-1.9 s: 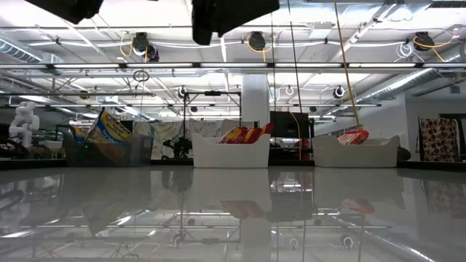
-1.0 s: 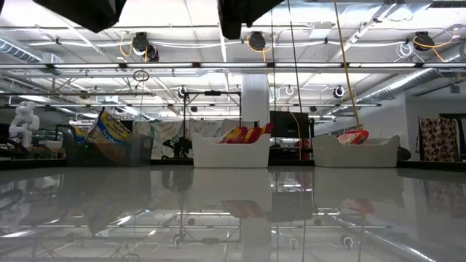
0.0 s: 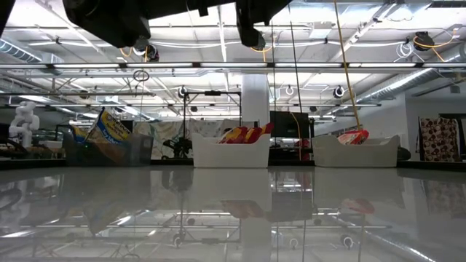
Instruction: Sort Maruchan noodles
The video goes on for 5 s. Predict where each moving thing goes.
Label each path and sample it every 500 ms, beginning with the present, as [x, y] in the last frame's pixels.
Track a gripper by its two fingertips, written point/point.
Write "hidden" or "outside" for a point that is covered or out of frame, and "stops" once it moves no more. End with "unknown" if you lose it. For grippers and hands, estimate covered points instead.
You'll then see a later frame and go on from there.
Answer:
blue and yellow noodle packet: hidden hidden hidden hidden [245, 1] [234, 8] [211, 20] [172, 49] [143, 82] [137, 100] [139, 111]
robot's left gripper: outside outside outside outside outside [219, 9]/outside [207, 22]/[213, 13] [172, 47]/[179, 43] [135, 77]/[143, 77] [132, 100]/[139, 101] [134, 107]/[142, 108]

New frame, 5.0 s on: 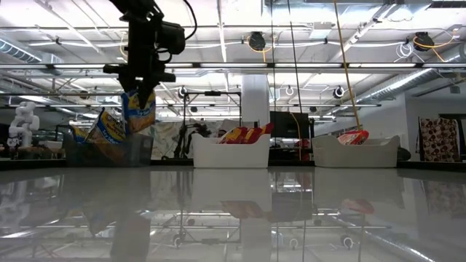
blue and yellow noodle packet: [139, 111] [131, 114] [126, 120] [123, 128] [123, 135] [122, 143] stops
robot's left gripper: [134, 107]/[142, 108] [130, 107]/[138, 109] [123, 108]/[132, 111] [116, 121]/[124, 124] [110, 118]/[128, 125] [125, 80]/[143, 83] [147, 64]/[153, 59] [156, 49]/[157, 49] [156, 52]/[156, 52] [150, 62]/[150, 62] [132, 76]/[132, 76]
robot's right gripper: outside outside outside outside outside outside outside outside [346, 1]/[346, 1] outside outside

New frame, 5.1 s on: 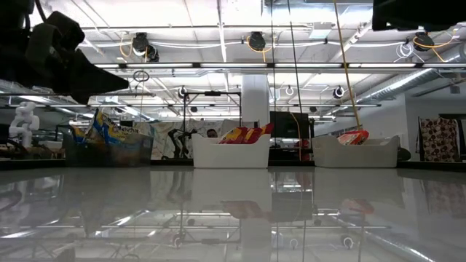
robot's left gripper: [130, 82]/[130, 82] [126, 68]/[126, 68] [124, 63]/[123, 63] [118, 62]/[118, 62] [106, 62]/[106, 62] [108, 66]/[107, 66] [107, 70]/[107, 70] [108, 70]/[108, 70] [109, 68]/[109, 68] [105, 66]/[105, 66] [95, 64]/[94, 64]
robot's right gripper: [376, 5]/[376, 5] [394, 33]/[394, 33] [414, 40]/[414, 40] [395, 41]/[395, 41] [387, 58]/[387, 58] [356, 74]/[356, 74] [360, 61]/[360, 61] [369, 61]/[369, 61] [375, 55]/[375, 55] [377, 52]/[377, 52] [384, 55]/[384, 55]

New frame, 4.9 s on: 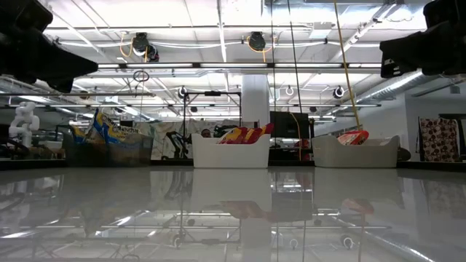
robot's left gripper: [98, 64]/[98, 64] [86, 48]/[86, 47] [92, 44]/[92, 44] [109, 62]/[109, 62] [113, 65]/[113, 64] stops

